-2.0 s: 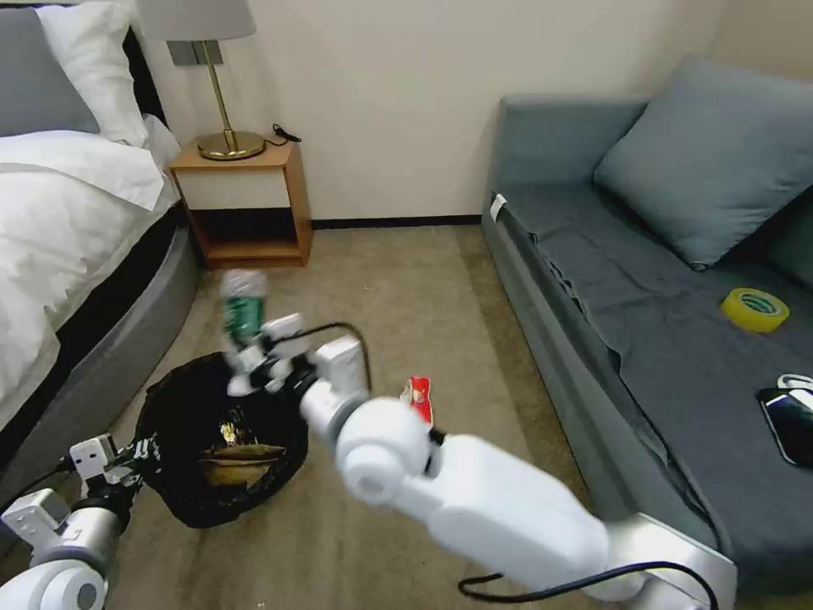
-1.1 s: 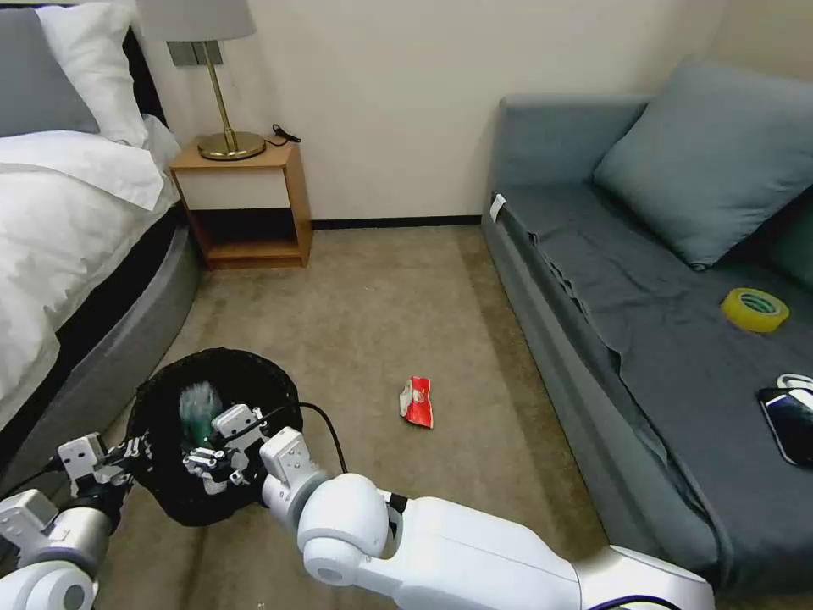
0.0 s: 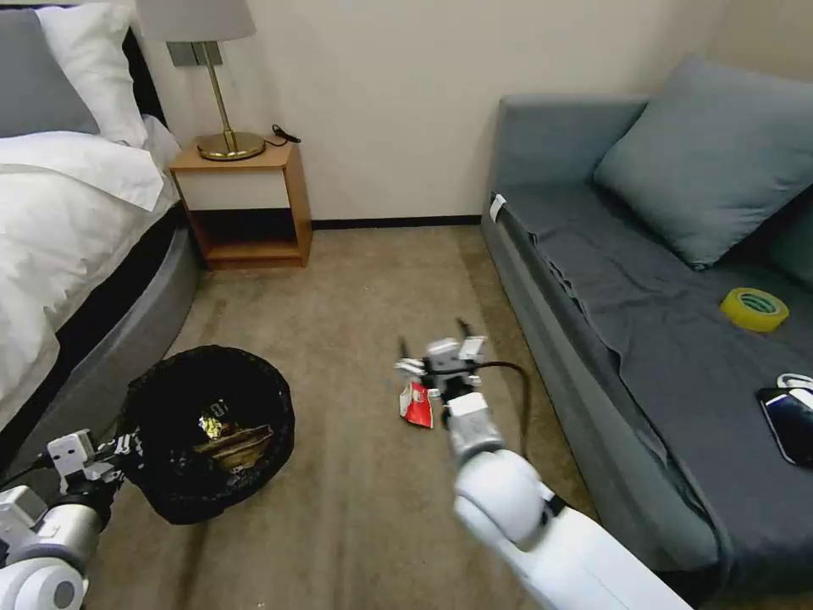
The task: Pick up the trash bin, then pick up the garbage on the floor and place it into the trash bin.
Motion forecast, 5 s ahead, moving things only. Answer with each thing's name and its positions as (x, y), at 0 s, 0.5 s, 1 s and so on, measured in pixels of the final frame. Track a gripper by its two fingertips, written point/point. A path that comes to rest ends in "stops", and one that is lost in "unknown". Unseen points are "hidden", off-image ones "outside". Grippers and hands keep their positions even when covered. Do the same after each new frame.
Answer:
crumpled red and white wrapper: (417, 402) (417, 402) (417, 402) (417, 406) (417, 417) (417, 433) (418, 462) (420, 484) stops
robot's left gripper: (138, 422)/(141, 421) (147, 419)/(150, 418) (158, 417)/(161, 416) (155, 417)/(158, 416) (152, 418)/(154, 417) (148, 421)/(151, 419) (145, 418)/(148, 417) (144, 420)/(146, 419) (148, 418)/(151, 417) (137, 415)/(140, 414) (127, 419)/(130, 418)
robot's right gripper: (466, 322)/(409, 339) (542, 364)/(479, 373) (556, 377)/(489, 386) (542, 381)/(477, 391) (539, 380)/(474, 391) (534, 382)/(470, 393) (528, 383)/(465, 395) (495, 391)/(436, 406) (446, 403)/(398, 420) (419, 429)/(375, 436) (440, 457)/(398, 462)

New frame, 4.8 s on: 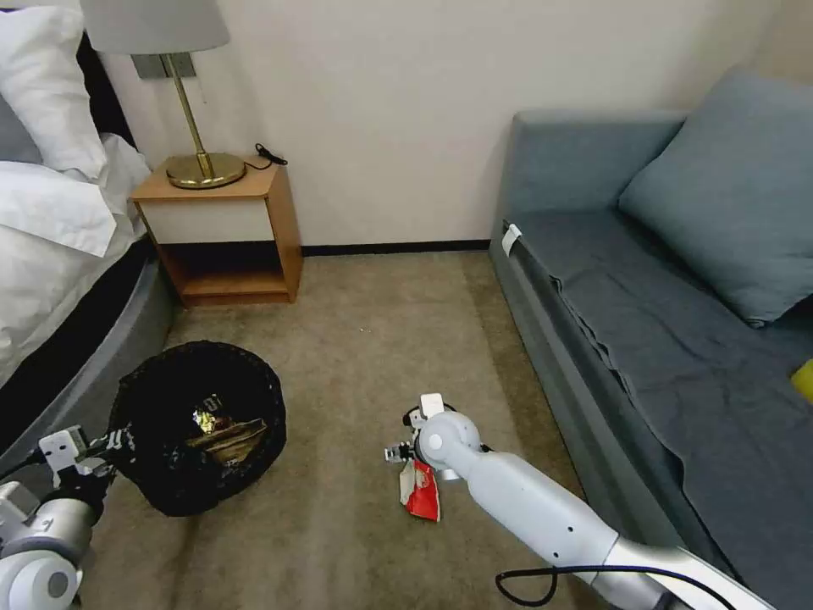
trash bin with black liner: (197, 427) (194, 430) (191, 434) (202, 436) (216, 438) (231, 439) (232, 442) (234, 444) (234, 444) (241, 454) (257, 473)
crumpled red and white wrapper: (420, 487) (421, 488) (422, 489) (394, 438) (360, 374) (326, 310) (193, 395) (196, 436) (227, 456) (268, 457) (281, 473)
robot's left gripper: (130, 418)/(132, 417) (123, 422)/(125, 421) (122, 426)/(125, 425) (125, 425)/(128, 423) (142, 423)/(144, 422) (168, 427)/(171, 426) (171, 431)/(174, 430) (169, 433)/(171, 432) (167, 433)/(170, 432) (175, 441)/(177, 440) (192, 470)/(194, 469)
robot's right gripper: (435, 451)/(393, 456) (443, 468)/(402, 476) (438, 479)/(410, 486) (424, 485)/(417, 486) (414, 411)/(414, 411) (342, 296)/(342, 296) (200, 400)/(200, 400) (210, 441)/(200, 451) (236, 430)/(198, 471) (360, 332)/(309, 368) (497, 307)/(439, 334)

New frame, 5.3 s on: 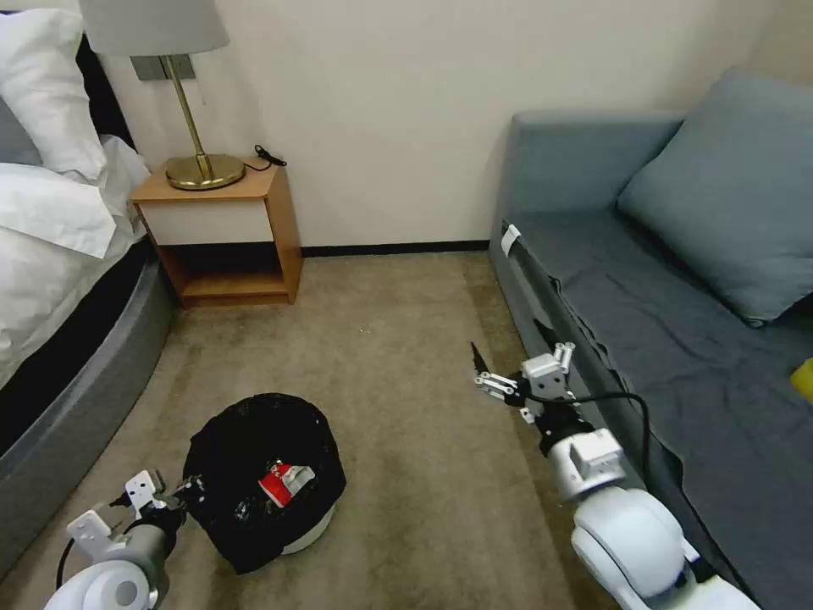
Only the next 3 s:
robot's left gripper: (202, 474)/(205, 472) (182, 475)/(211, 458) (163, 427)/(222, 411) (176, 426)/(245, 420) (219, 442)/(281, 434) stops
robot's right gripper: (541, 325)/(478, 348) (571, 366)/(502, 377) (596, 383)/(523, 389) (605, 369)/(534, 373) (599, 367)/(533, 368) (603, 369)/(535, 372) (605, 371)/(536, 374)

